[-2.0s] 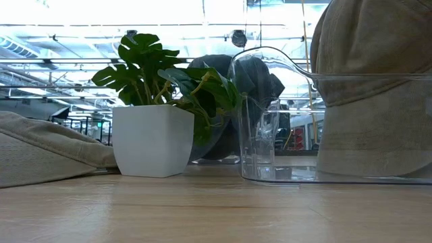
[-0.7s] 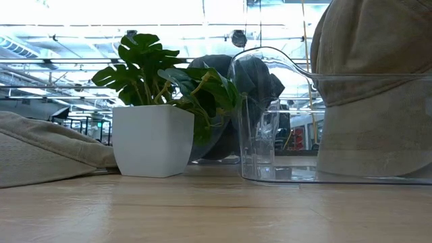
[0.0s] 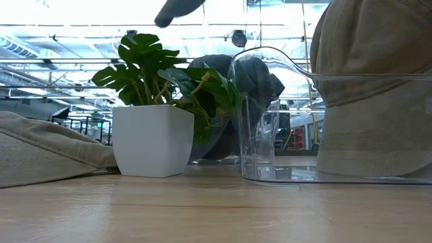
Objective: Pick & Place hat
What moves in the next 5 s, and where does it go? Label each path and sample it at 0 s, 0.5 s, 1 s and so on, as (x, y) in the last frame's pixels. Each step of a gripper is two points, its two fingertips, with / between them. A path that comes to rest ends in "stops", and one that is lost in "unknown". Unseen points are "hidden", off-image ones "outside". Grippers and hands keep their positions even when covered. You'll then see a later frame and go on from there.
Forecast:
dark gray baseball cap: (185, 1) (190, 11) (190, 23) (182, 43) (180, 60) (178, 77) (177, 85) stops
robot's right gripper: outside outside outside outside (162, 23)/(162, 23) (159, 27)/(166, 29) outside outside outside outside outside

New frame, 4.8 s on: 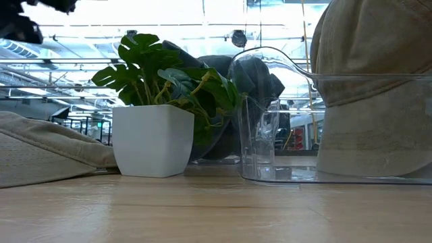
tan baseball cap: (35, 150) (35, 150) (35, 150) (35, 150) (35, 150) (36, 150) (42, 150) (50, 148) (35, 138) (25, 92) (20, 59)
robot's right gripper: outside outside outside outside outside outside/(269, 1) outside/(269, 2) outside outside outside outside

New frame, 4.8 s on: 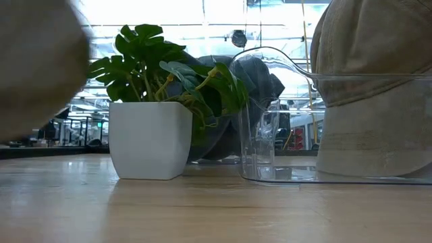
tan baseball cap: (20, 59) hidden hidden hidden (191, 1) (214, 1) (232, 1) (237, 1) hidden hidden hidden

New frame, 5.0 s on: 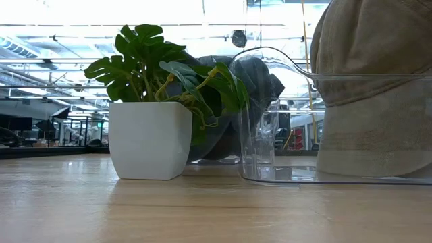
tan baseball cap: hidden hidden hidden (244, 0) (275, 5) (297, 9) (297, 16) (312, 56) (328, 76) stops
robot's right gripper: outside outside outside outside outside outside outside outside outside/(279, 7) outside outside

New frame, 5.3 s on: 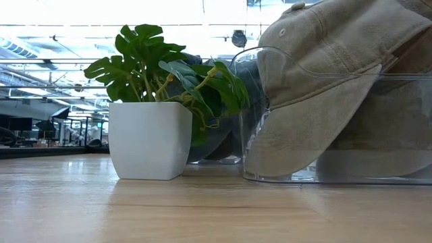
robot's left gripper: outside outside (66, 8)/outside (100, 35)/(92, 17) (111, 43)/(104, 24) (114, 52)/(108, 34) stops
robot's right gripper: outside outside/(333, 9) outside/(334, 14) (359, 7)/(334, 37) (344, 30)/(330, 51) (335, 70)/(334, 82) (337, 82)/(336, 91) stops

